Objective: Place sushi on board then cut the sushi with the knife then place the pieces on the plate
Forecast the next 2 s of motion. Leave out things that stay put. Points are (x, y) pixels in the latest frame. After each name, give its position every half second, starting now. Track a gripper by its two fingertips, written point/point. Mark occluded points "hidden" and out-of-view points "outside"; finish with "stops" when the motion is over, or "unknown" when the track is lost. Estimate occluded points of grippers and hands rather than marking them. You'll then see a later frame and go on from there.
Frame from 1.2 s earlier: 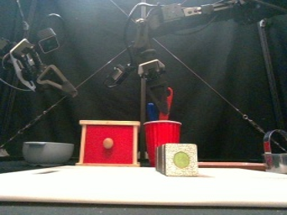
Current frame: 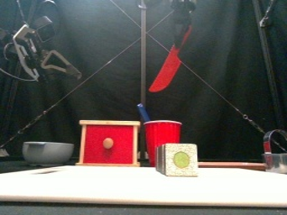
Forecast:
red plastic knife: (170, 64) (171, 52) (168, 62) (167, 75) (166, 84)
left gripper: (80, 76)/(78, 78) (88, 53)/(86, 56) (101, 48)/(100, 56) (116, 59)/(113, 71) (126, 67)/(122, 83)
right gripper: (178, 48)/(176, 47) (186, 37)/(185, 36) (193, 51)/(194, 52) (194, 64)/(195, 66) (193, 73)/(195, 75)

